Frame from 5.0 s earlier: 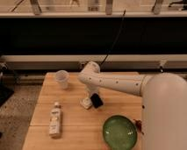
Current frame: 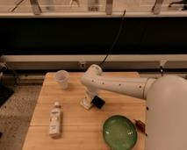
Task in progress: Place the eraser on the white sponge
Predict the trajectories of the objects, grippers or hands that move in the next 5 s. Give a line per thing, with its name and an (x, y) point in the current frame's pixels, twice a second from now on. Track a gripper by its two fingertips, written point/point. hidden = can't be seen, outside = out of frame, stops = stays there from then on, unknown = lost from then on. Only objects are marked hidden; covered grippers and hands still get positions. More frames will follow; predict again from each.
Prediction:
robot's right gripper: (95, 100)/(91, 103) (94, 101)/(92, 102) (95, 100)/(91, 104) (95, 100)/(91, 104) (94, 100)/(92, 104) (94, 101)/(92, 103) (94, 101)/(92, 104) (93, 102)/(92, 103) (92, 102)/(91, 103) (92, 98)/(88, 106) (93, 94)/(84, 109)

